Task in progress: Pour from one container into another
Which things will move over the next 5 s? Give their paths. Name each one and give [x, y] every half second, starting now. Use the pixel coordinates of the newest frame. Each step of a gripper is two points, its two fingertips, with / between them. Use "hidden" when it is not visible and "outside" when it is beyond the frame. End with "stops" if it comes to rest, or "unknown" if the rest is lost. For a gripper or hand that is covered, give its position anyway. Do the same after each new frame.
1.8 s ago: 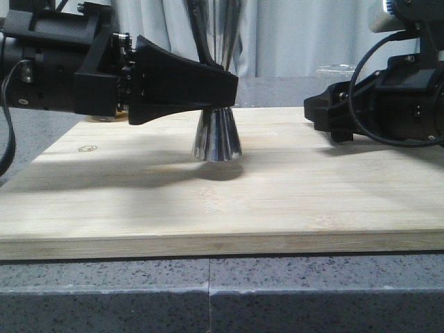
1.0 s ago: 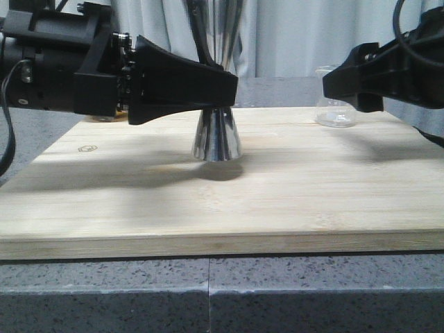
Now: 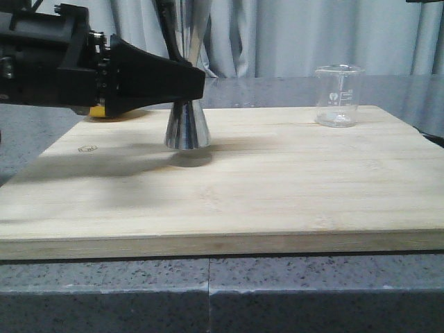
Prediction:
steel double-cone jigger: [185, 74] [151, 67] [150, 68] [151, 73] [152, 82] [153, 85] stops
robot's left gripper: [200, 81]/[202, 83] [167, 77]/[170, 78] [166, 78]/[168, 80] [166, 78]/[168, 80] [168, 95]/[170, 97] [170, 96]/[172, 98] [170, 96]/[172, 98] [169, 96]/[172, 99] [168, 95]/[173, 101] [167, 93]/[173, 100] [155, 96]/[160, 103]

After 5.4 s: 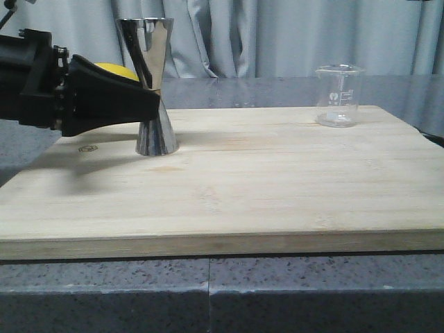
robot's left gripper: [154, 99]/[158, 106] [112, 57]/[115, 62] outside outside stops

